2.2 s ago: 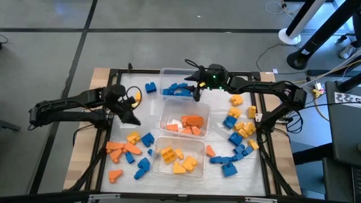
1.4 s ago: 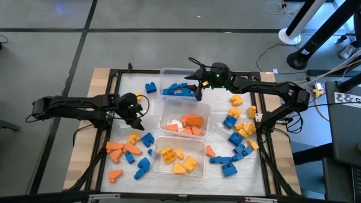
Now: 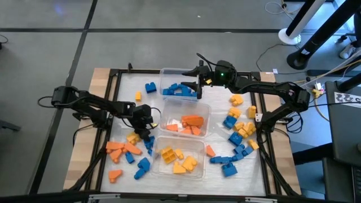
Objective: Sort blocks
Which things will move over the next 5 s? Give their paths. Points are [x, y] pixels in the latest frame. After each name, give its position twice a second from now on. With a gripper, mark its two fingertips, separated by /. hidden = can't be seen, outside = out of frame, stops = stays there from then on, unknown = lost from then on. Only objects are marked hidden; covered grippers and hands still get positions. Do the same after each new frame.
blue block: [149, 142] [149, 143] [146, 143] [142, 141] [141, 137] [141, 141] [142, 130] [151, 114] [161, 99] [170, 84] [173, 84]
clear tub of orange blocks: [184, 118] [184, 118] [182, 118] [178, 117] [174, 115] [178, 117] [178, 117] [179, 117] [181, 117] stops
robot's left gripper: [148, 140]/[149, 142] [146, 145]/[146, 146] [145, 146]/[145, 146] [135, 144]/[135, 144] [137, 139]/[137, 139] [137, 143]/[137, 143] [136, 137]/[136, 137] [150, 110]/[150, 110] [165, 91]/[165, 91] [172, 85]/[172, 85] [173, 82]/[175, 84]
robot's right gripper: [181, 82]/[182, 74] [181, 82]/[182, 74] [193, 86]/[192, 77] [211, 95]/[211, 87] [219, 104]/[220, 96] [219, 103]/[220, 96] [223, 109]/[223, 102] [224, 109]/[224, 103] [225, 107]/[227, 101] [240, 109]/[244, 103] [245, 105]/[251, 100]

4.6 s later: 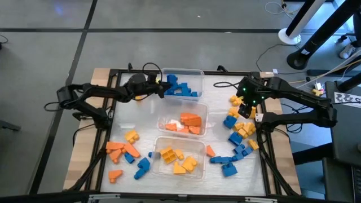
yellow block: [252, 112] [252, 112] [252, 112] [251, 112] [251, 112] [251, 113] [249, 110] [235, 98] [210, 94] [196, 123] [189, 142]
robot's left gripper: [172, 84]/[173, 85] [173, 82]/[175, 84] [173, 82]/[175, 84] [173, 82]/[175, 84] [173, 82]/[175, 84] [173, 82]/[175, 84] [173, 82]/[175, 84] [175, 79]/[175, 82] [173, 83]/[171, 87] [162, 78]/[162, 80] [156, 80]/[157, 82]
robot's right gripper: [240, 110]/[244, 104] [246, 104]/[252, 100] [251, 107]/[258, 103] [251, 109]/[257, 106] [252, 108]/[258, 106] [250, 112]/[255, 110] [249, 111]/[253, 109] [236, 93]/[239, 91] [210, 94]/[212, 91] [196, 126]/[195, 120] [191, 151]/[189, 146]

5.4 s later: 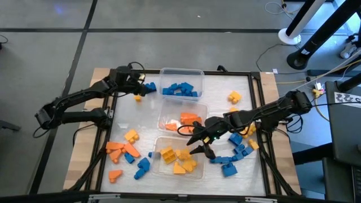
small yellow block: [138, 96] [138, 96] [138, 96] [138, 96] [138, 96] hidden hidden hidden hidden [145, 101] [151, 121]
robot's left gripper: [150, 90]/[153, 91] [140, 96]/[144, 96] [131, 95]/[136, 95] [135, 95]/[139, 95] [136, 95]/[141, 96] [135, 95]/[141, 97] [136, 94]/[142, 96] [138, 96]/[143, 98] [144, 97]/[147, 98] [146, 100]/[147, 101] [154, 120]/[152, 123]
robot's right gripper: [190, 154]/[187, 146] [193, 156]/[188, 147] [189, 139]/[184, 130] [205, 114]/[204, 103] [208, 110]/[208, 99] [208, 110]/[209, 99] [210, 111]/[210, 100] [210, 112]/[210, 101] [212, 109]/[213, 98] [232, 105]/[237, 96] [229, 109]/[235, 103]

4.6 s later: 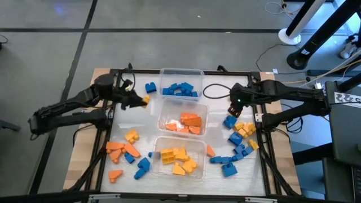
small yellow block: [145, 101] [153, 126] [161, 149] [167, 166] [164, 167] stops
robot's left gripper: [148, 102]/[147, 104] [156, 125]/[153, 128] [163, 149]/[159, 153] stops
robot's right gripper: [232, 104]/[238, 97] [228, 112]/[234, 105] [228, 115]/[234, 108] [229, 122]/[234, 115] [233, 137]/[238, 129] [235, 142]/[240, 134] [236, 144]/[240, 136] [234, 144]/[238, 136] [232, 141]/[235, 136] [232, 139]/[233, 136] [229, 136]/[229, 136]

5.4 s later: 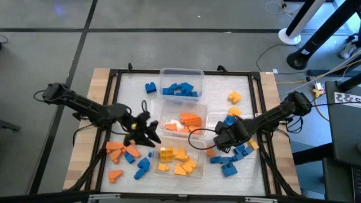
blue square block: hidden [214, 110] [192, 84] [182, 79] [179, 84] [177, 88] stops
blue two-stud block: [151, 87] [151, 87] [151, 87] [151, 87] [151, 87] [151, 87] [151, 87] [151, 87] [151, 87] [146, 84] [144, 78]
robot's left gripper: [160, 143]/[155, 146] [154, 112]/[149, 116] [155, 92]/[156, 95] [150, 91]/[153, 95] [147, 88]/[150, 94] [149, 87]/[151, 92] [149, 89]/[150, 94] [146, 86]/[148, 91] [149, 86]/[149, 86] [140, 85]/[140, 85] [144, 76]/[144, 76]
robot's right gripper: [226, 134]/[227, 133] [220, 111]/[220, 110] [196, 81]/[196, 80] [184, 81]/[184, 80] [182, 79]/[184, 74] [182, 69]/[183, 63] [199, 64]/[200, 58] [200, 65]/[202, 59] [207, 71]/[208, 65] [222, 70]/[222, 64] [236, 71]/[237, 66]

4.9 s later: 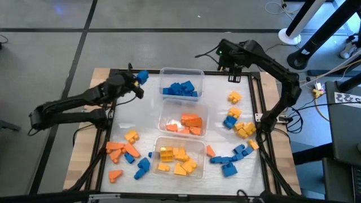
blue two-stud block: [142, 77] [153, 83] [164, 88] [169, 90] stops
robot's left gripper: [142, 79]/[142, 79] [161, 79]/[161, 79] [167, 83]/[170, 86] stops
robot's right gripper: [234, 69]/[235, 64] [233, 82]/[234, 77] [236, 93]/[238, 89] [236, 91]/[237, 89] [235, 91]/[237, 88] [235, 93]/[237, 90] [232, 95]/[234, 93] [232, 95]/[233, 93] [233, 90]/[234, 88] [233, 92]/[236, 89] [232, 96]/[234, 92]

